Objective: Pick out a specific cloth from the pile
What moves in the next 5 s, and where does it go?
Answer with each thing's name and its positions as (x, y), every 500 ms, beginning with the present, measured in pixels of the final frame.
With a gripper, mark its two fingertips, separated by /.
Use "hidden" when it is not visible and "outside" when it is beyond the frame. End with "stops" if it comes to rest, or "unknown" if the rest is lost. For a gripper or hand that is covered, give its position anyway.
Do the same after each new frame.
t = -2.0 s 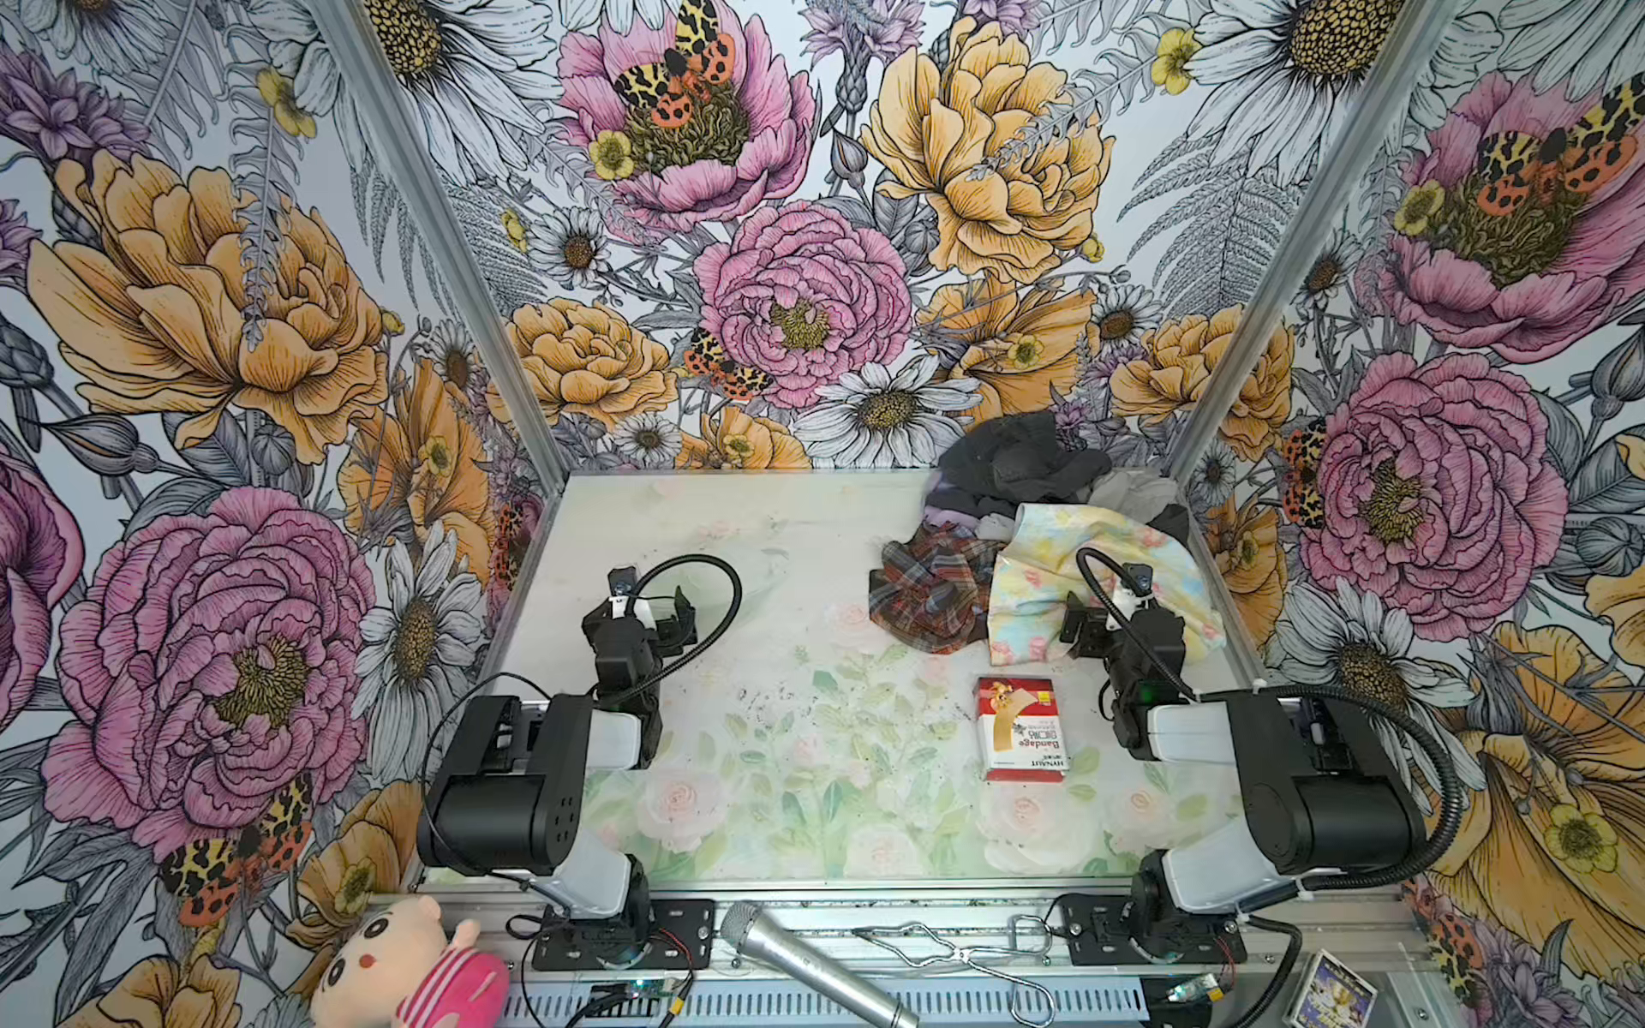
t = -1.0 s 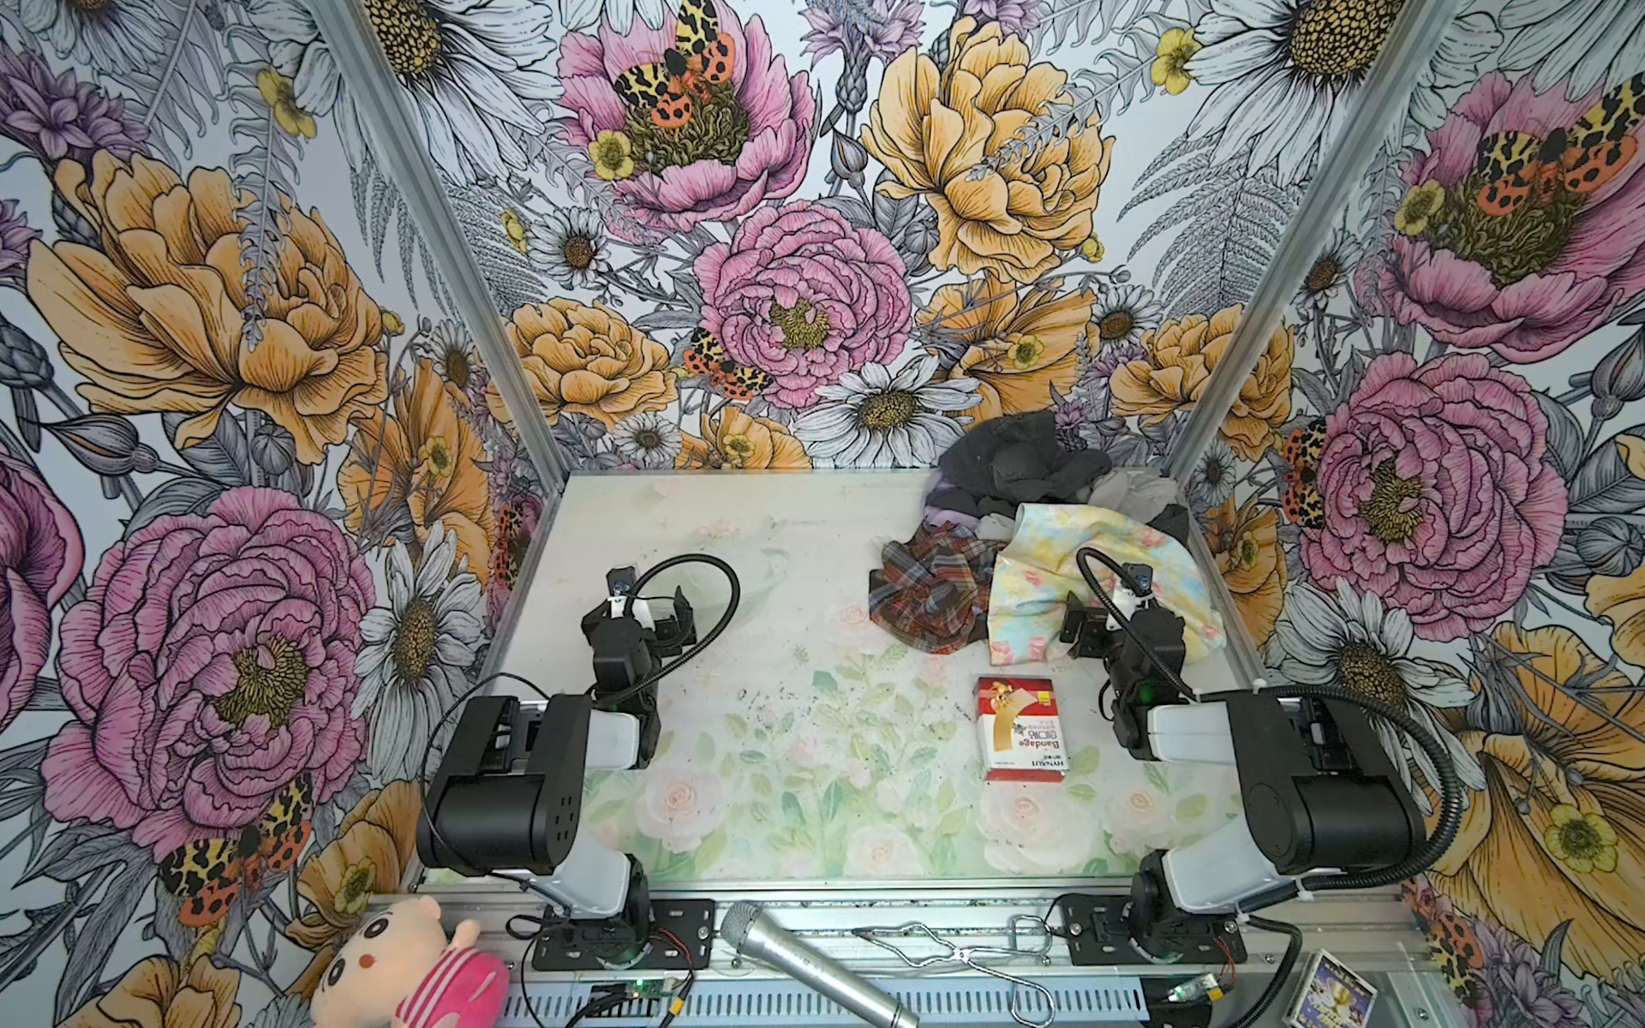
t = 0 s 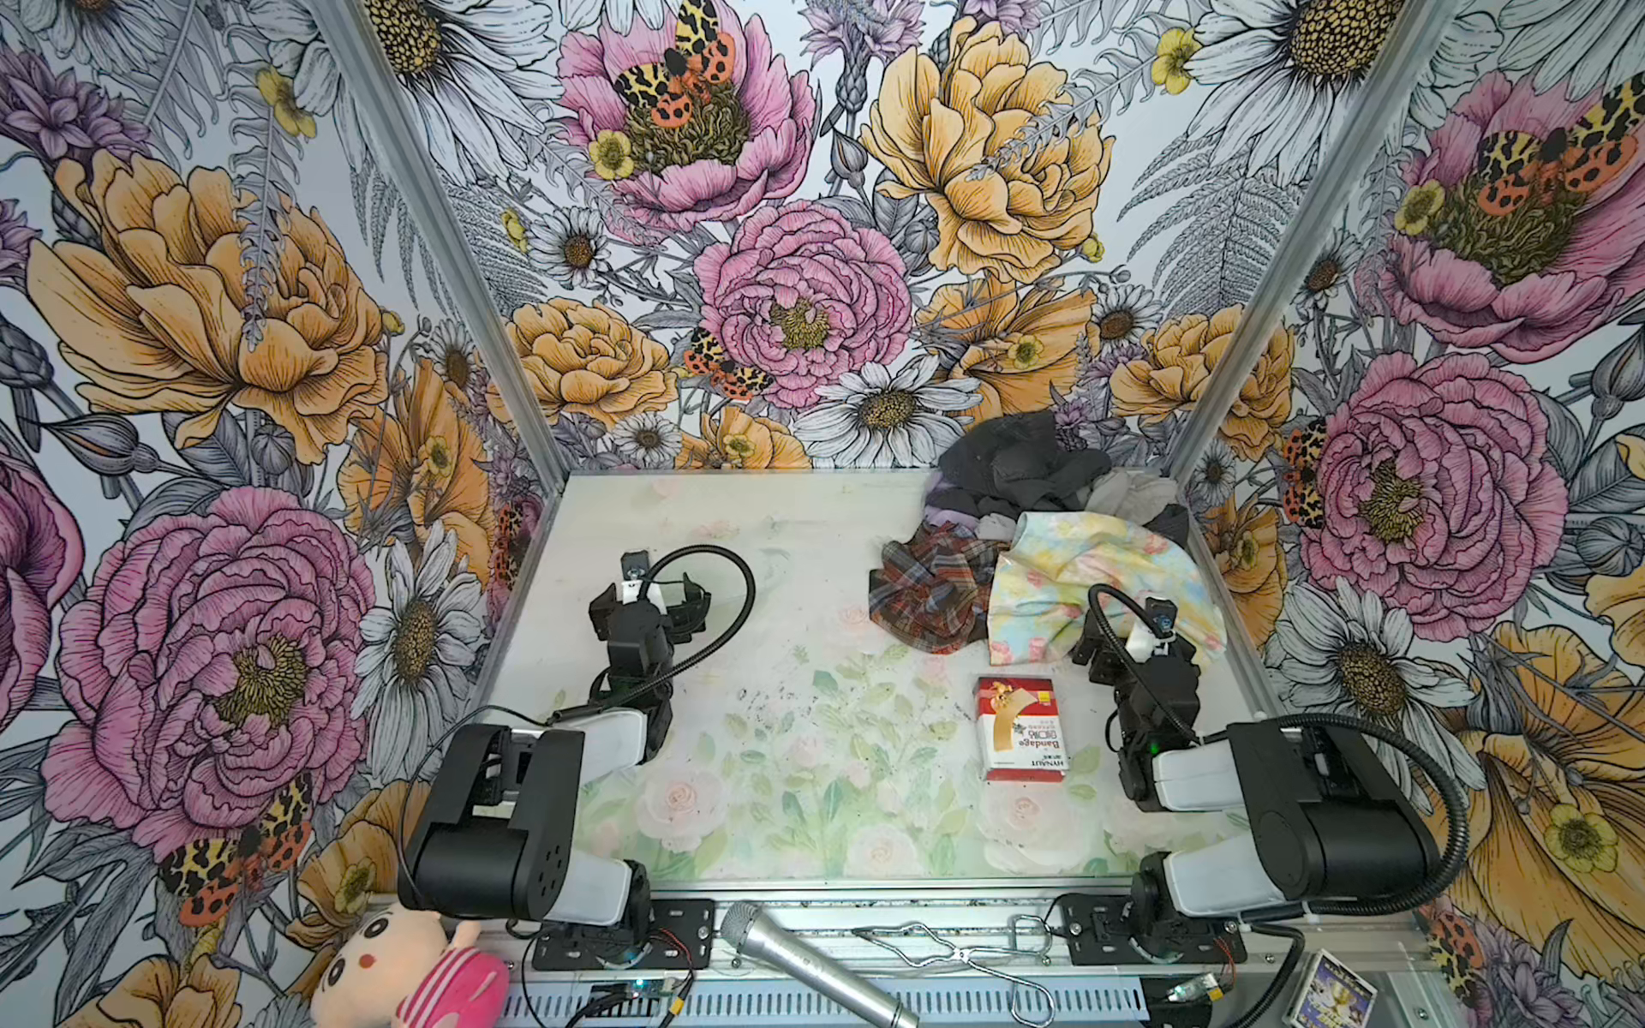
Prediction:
brown and red plaid shirt: (933, 589) (933, 589) (933, 589) (933, 589) (933, 589) (933, 589) (933, 589) (946, 550) (1020, 499) (1033, 498) (1036, 519)
pastel floral cloth: (1092, 586) (1092, 586) (1092, 586) (1092, 586) (1092, 586) (1092, 586) (1092, 586) (1085, 601) (1100, 645) stops
lavender cloth: (954, 517) (954, 517) (954, 517) (954, 517) (954, 517) hidden hidden hidden (966, 563) (979, 568) hidden
robot's left gripper: (619, 587)/(686, 579) (651, 534)/(720, 527) (729, 552)/(792, 547) (775, 578)/(834, 574) (749, 571)/(804, 556) (748, 568)/(801, 551) (744, 563)/(797, 546) (742, 554)/(794, 537) (768, 539)/(823, 536) (870, 511)/(929, 533) (967, 473)/(1021, 502)
robot's right gripper: (1091, 613)/(1159, 625) (1131, 591)/(1200, 618) (1130, 567)/(1197, 605) (986, 533)/(1055, 549) (929, 553)/(988, 558) (916, 566)/(967, 567) (937, 585)/(960, 585) (962, 502)/(965, 502) (1024, 345)/(1027, 346) (1039, 352)/(1042, 352) (1054, 369)/(1057, 370)

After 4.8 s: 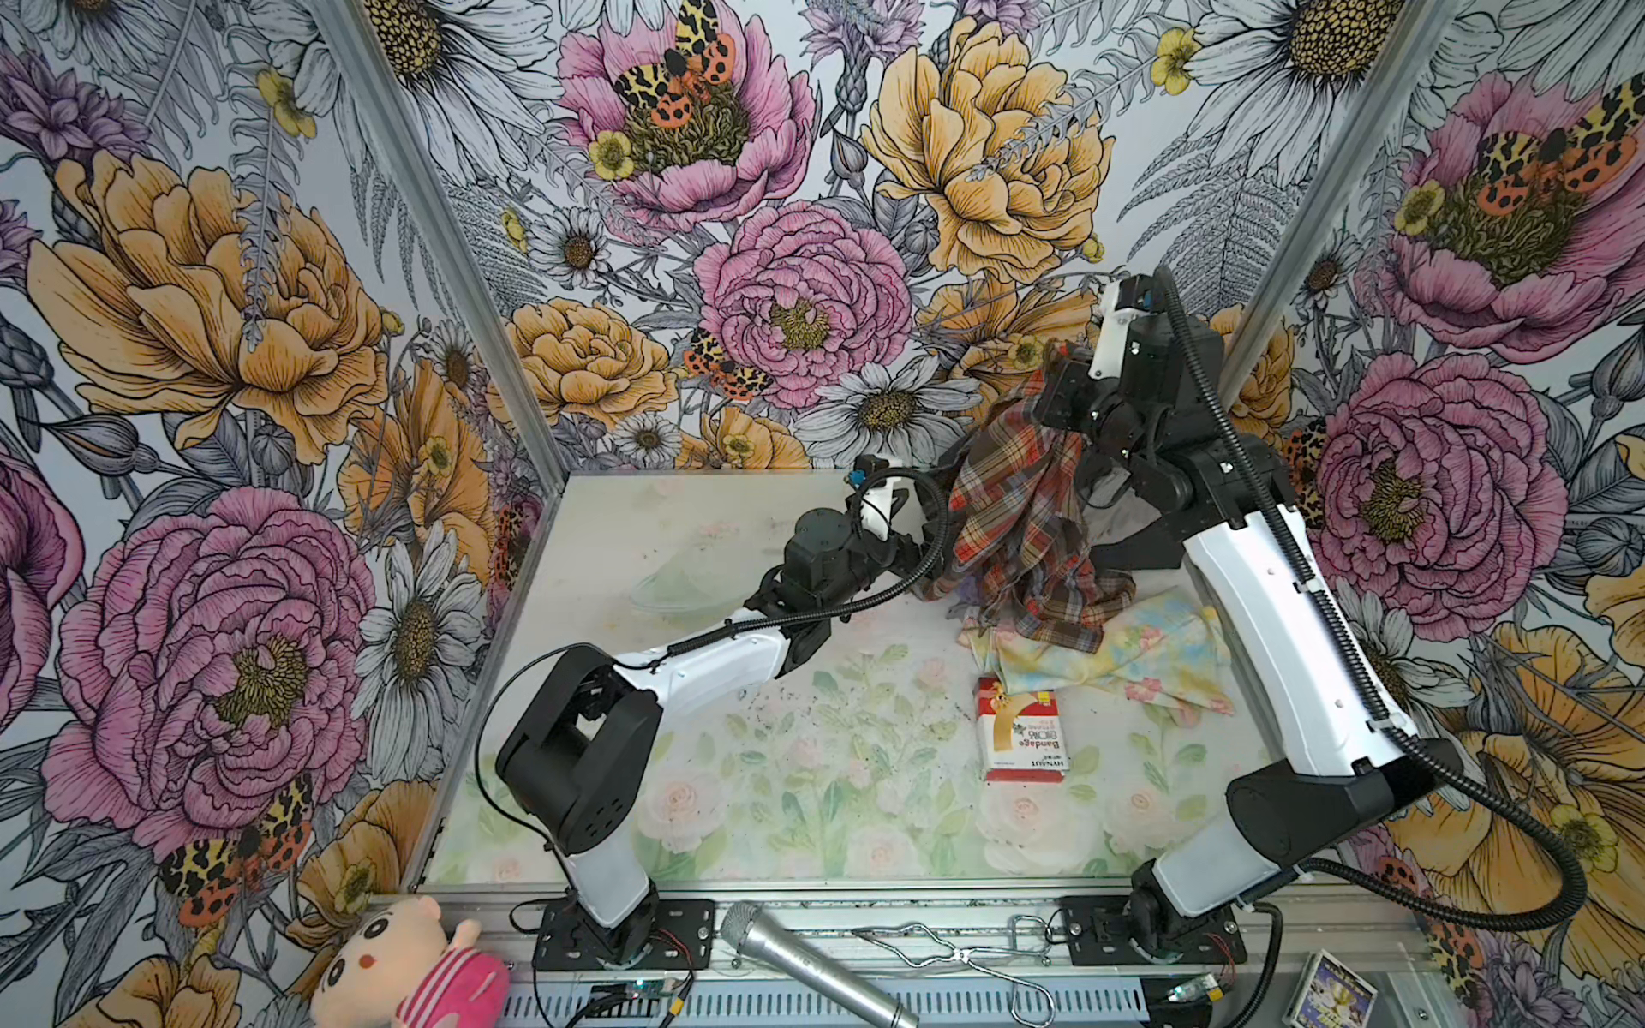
brown and red plaid shirt: (1033, 514) (1039, 524) (1045, 519) (1041, 499) (1013, 473) (930, 445) (785, 425) (653, 428) (582, 462) (593, 470) (728, 509)
robot's left gripper: (911, 493)/(966, 518) (1022, 467)/(1074, 501) (1058, 455)/(1060, 456) (1042, 394)/(1044, 395) (1022, 328)/(1024, 328) (894, 285)/(896, 286) (680, 238)/(682, 238) (528, 241)/(530, 241) (453, 256)/(455, 255) (474, 259)/(476, 258) (709, 362)/(711, 362)
robot's right gripper: (1052, 367)/(1055, 368) (1054, 370)/(1057, 371) (1078, 372)/(1081, 373) (1102, 433)/(1126, 442) (1088, 475)/(1137, 489) (1070, 482)/(1120, 490) (1056, 497)/(1106, 501) (1035, 504)/(1090, 504) (1007, 515)/(1071, 510) (986, 524)/(1051, 516) (994, 522)/(1060, 515)

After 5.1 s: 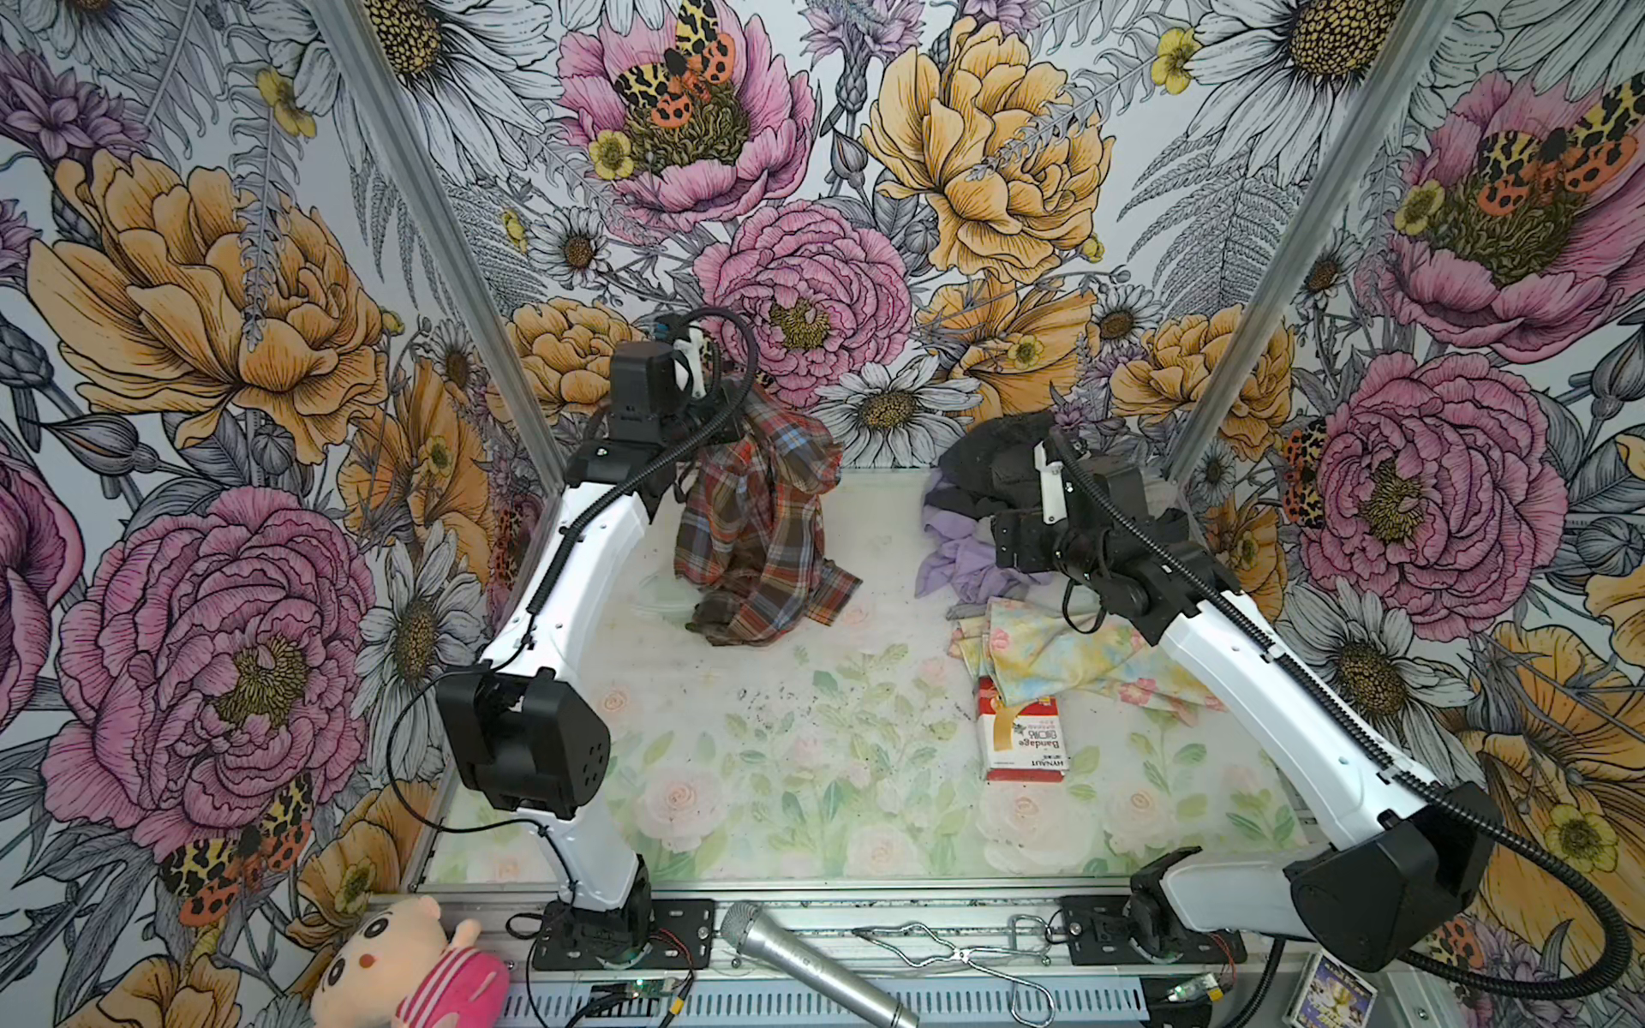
brown and red plaid shirt: (761, 519) (797, 564) (796, 574) (754, 573) (709, 570) (672, 568) (645, 573) stops
robot's left gripper: (735, 396)/(737, 395) (811, 531)/(813, 530) (803, 573)/(804, 573) (747, 579)/(748, 578) (700, 570)/(702, 569) (657, 577)/(658, 576) (634, 584)/(636, 583) (620, 567)/(663, 550) (610, 550)/(669, 530) (634, 533)/(694, 520) (606, 532)/(674, 519)
robot's right gripper: (995, 523)/(1062, 517) (996, 534)/(1063, 527) (999, 531)/(1066, 525) (992, 529)/(1058, 524) (916, 551)/(977, 541) (875, 572)/(934, 558) (867, 566)/(927, 553) (870, 559)/(932, 543) (885, 533)/(949, 521) (944, 506)/(1013, 496) (1019, 531)/(1095, 525)

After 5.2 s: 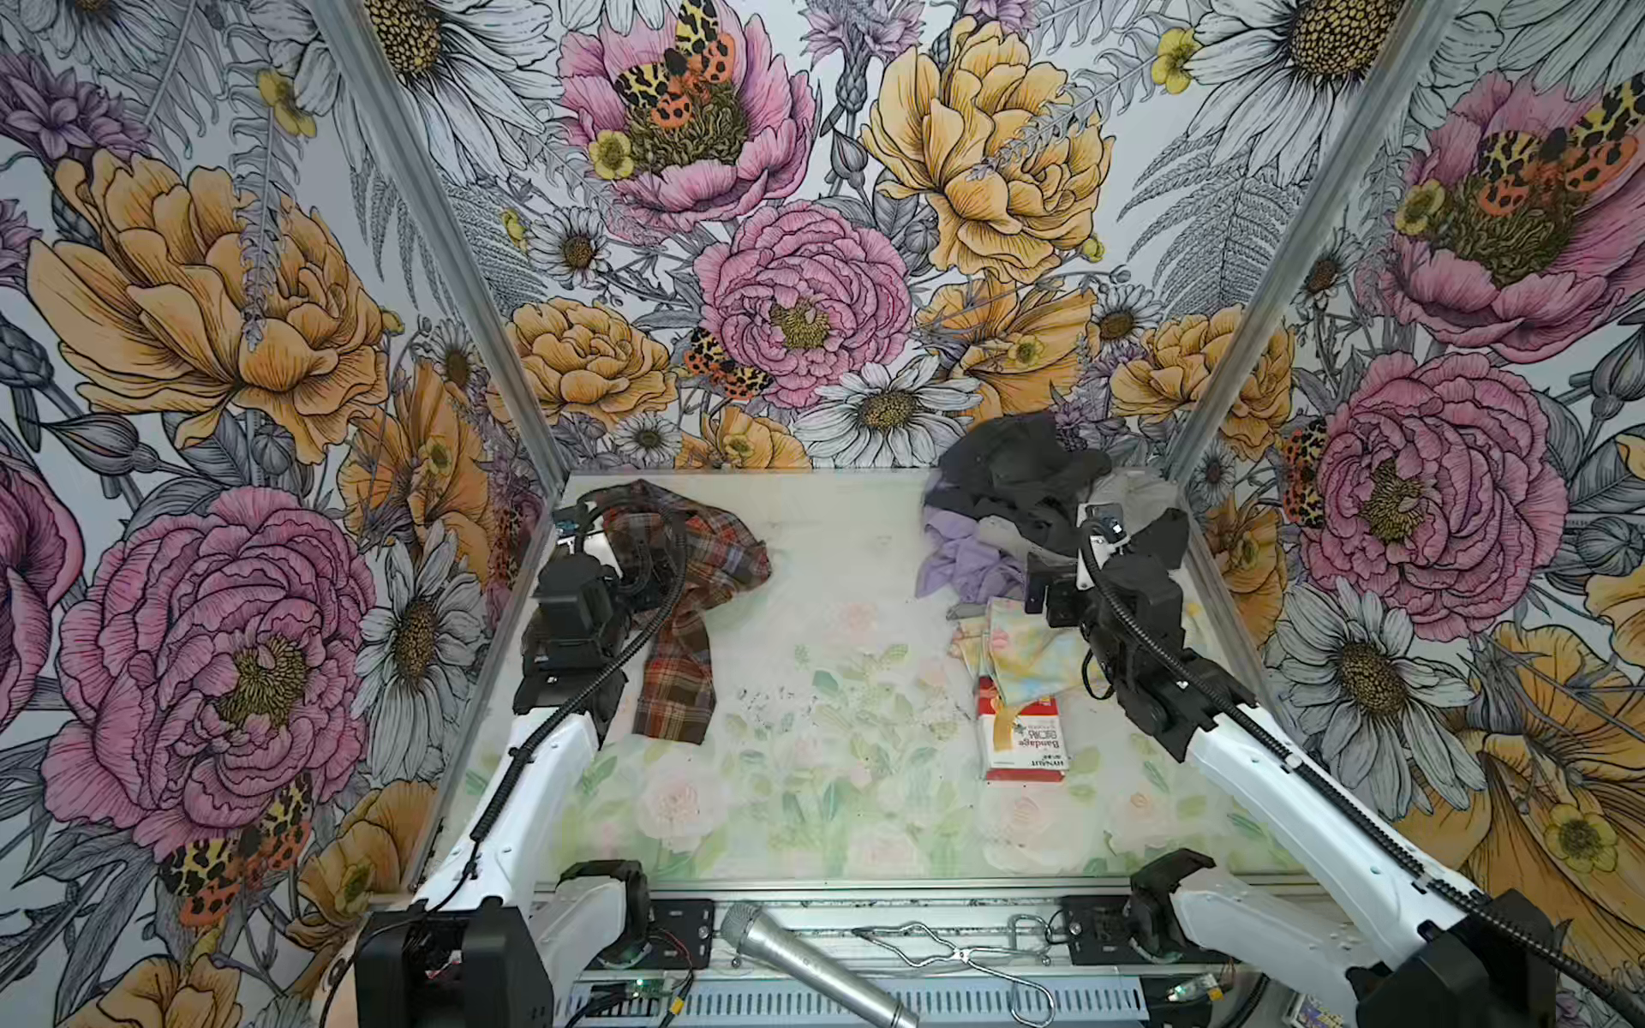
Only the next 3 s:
robot's left gripper: (597, 556)/(665, 539) (587, 600)/(654, 579) (592, 608)/(659, 590) (586, 605)/(652, 587) (607, 607)/(671, 595) stops
robot's right gripper: (1031, 557)/(1107, 552) (1053, 584)/(1129, 585) (1070, 599)/(1144, 604) (1077, 606)/(1148, 615) (1083, 608)/(1152, 619) (1076, 586)/(1142, 592) (1072, 588)/(1138, 593)

